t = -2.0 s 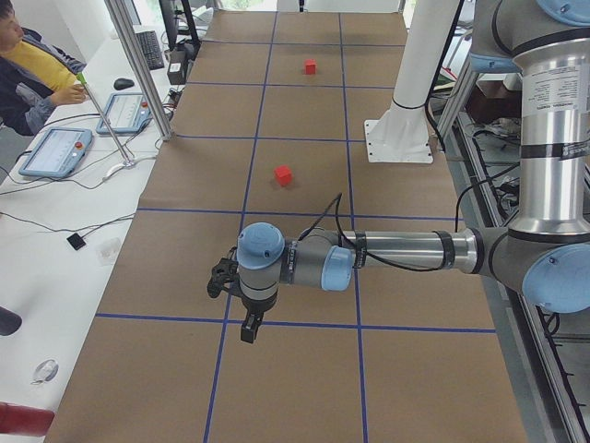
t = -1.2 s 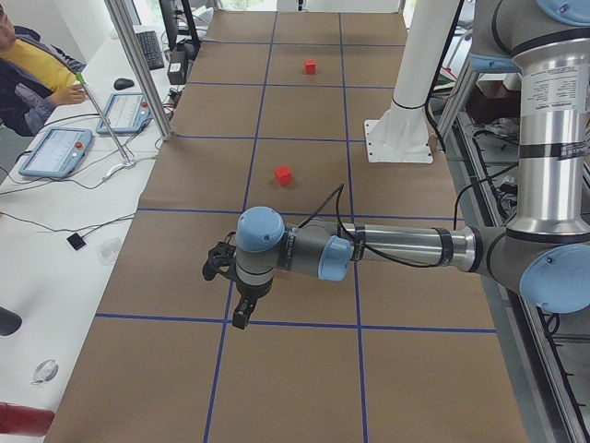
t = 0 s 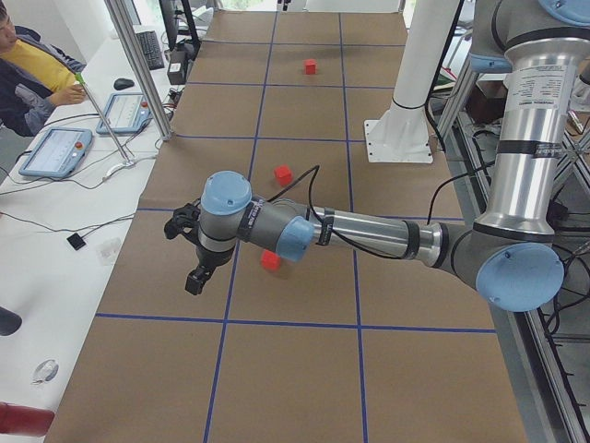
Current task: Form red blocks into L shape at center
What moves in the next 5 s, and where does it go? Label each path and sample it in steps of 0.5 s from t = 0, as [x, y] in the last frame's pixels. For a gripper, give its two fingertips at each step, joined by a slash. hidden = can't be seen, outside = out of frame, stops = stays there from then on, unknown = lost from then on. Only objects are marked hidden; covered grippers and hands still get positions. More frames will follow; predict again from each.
red cube block: [310, 66] [310, 66] [310, 66] [310, 67] [310, 67] [310, 67] [298, 74] [289, 94] [289, 109] [293, 121] [296, 133]
robot's left gripper: [198, 291]/[220, 264] [198, 291]/[220, 264] [198, 291]/[220, 264] [198, 291]/[220, 264] [199, 292]/[221, 265] [200, 293]/[222, 267] [202, 295]/[224, 269] [204, 300]/[226, 273] [204, 302]/[226, 275] [204, 305]/[226, 278] [203, 310]/[225, 282]
robot's right gripper: [286, 8]/[282, 2] [294, 33]/[291, 26] [308, 55]/[307, 46] [313, 60]/[312, 51] [315, 63]/[313, 54] [316, 64]/[314, 57] [306, 71]/[304, 66] [290, 92]/[290, 86] [295, 122]/[296, 114] [300, 134]/[301, 126] [301, 136]/[302, 128]

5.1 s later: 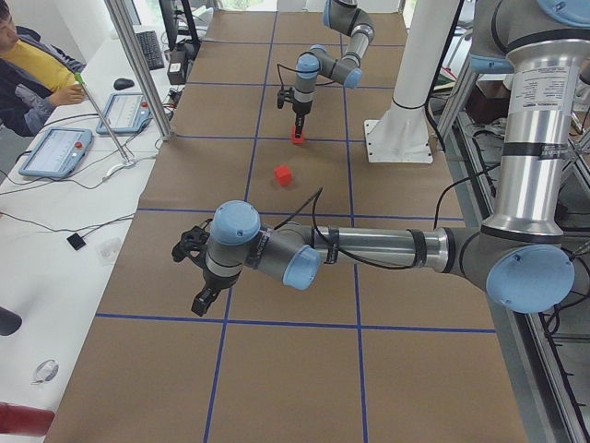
robot's left gripper: [203, 310]/[225, 282] [203, 309]/[225, 282] [203, 309]/[225, 282] [202, 308]/[224, 281] [200, 290]/[223, 266] [228, 236]/[239, 210] [259, 207]/[258, 183] [277, 183]/[272, 164] [286, 174]/[280, 157] [282, 177]/[276, 162] [284, 181]/[278, 166]
robot's right gripper: [302, 136]/[303, 128] [302, 136]/[303, 128] [300, 136]/[301, 124] [294, 128]/[296, 114] [269, 82]/[272, 70] [261, 36]/[259, 26] [275, 18]/[272, 9] [285, 17]/[283, 7] stops

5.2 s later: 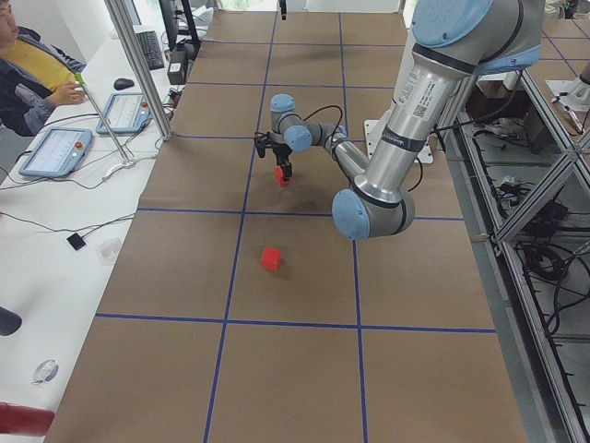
red cube block: [282, 175] [276, 168] [270, 158] [265, 128] [271, 126] [275, 126] [279, 129] [282, 130] stops
robot's left gripper: [285, 181]/[280, 166] [284, 180]/[282, 171] [272, 165]/[273, 156] [266, 134]/[270, 126] [272, 127]/[275, 119] [279, 133]/[281, 125] [283, 134]/[285, 126] [285, 134]/[287, 127] stops

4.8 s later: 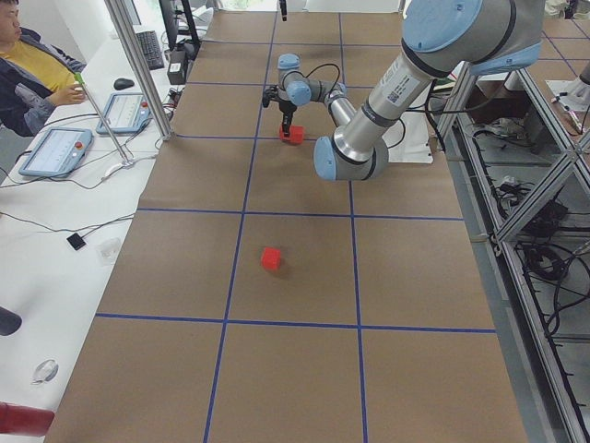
robot's left gripper: [287, 137]/[289, 129] [288, 137]/[290, 129] [288, 139]/[291, 132] [289, 140]/[291, 132] [293, 138]/[295, 131] [292, 139]/[295, 129] [290, 136]/[294, 123] [284, 132]/[288, 118] [266, 173]/[276, 158] [253, 231]/[265, 212] [255, 254]/[267, 233]

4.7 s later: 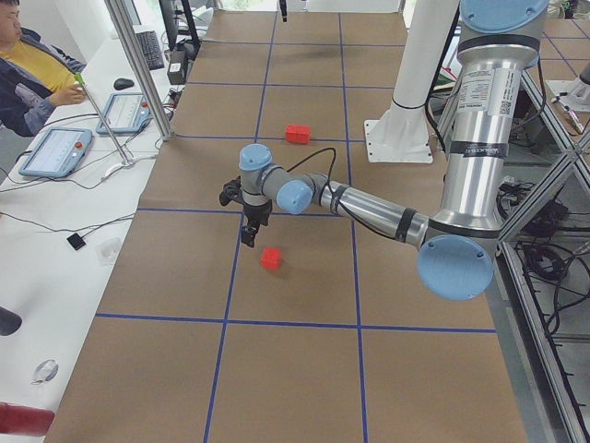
red cube block: [270, 258] [270, 258] [270, 258] [270, 258] [270, 256] [270, 253] [268, 246] [246, 188] [264, 146] [265, 142] [266, 140]
robot's left gripper: [251, 244]/[264, 225] [258, 259]/[267, 237] [260, 266]/[267, 243] [263, 266]/[270, 245] [268, 265]/[273, 251] [269, 265]/[274, 250] [265, 254]/[271, 241] [242, 191]/[250, 181] [260, 149]/[267, 140] [267, 137]/[277, 130] [261, 142]/[274, 139]

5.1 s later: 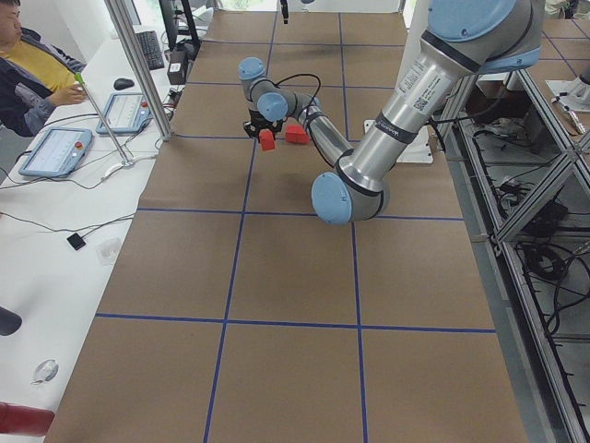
red cube block: [266, 139] [273, 139] [280, 139] [285, 138] [287, 137] [288, 136] [289, 136] [290, 137] stops
robot's left gripper: [261, 142]/[274, 140] [263, 138]/[275, 140] [274, 137]/[286, 140] [282, 138]/[294, 140] stops
robot's right gripper: [289, 20]/[287, 11] [291, 12]/[289, 3] [291, 4]/outside stops

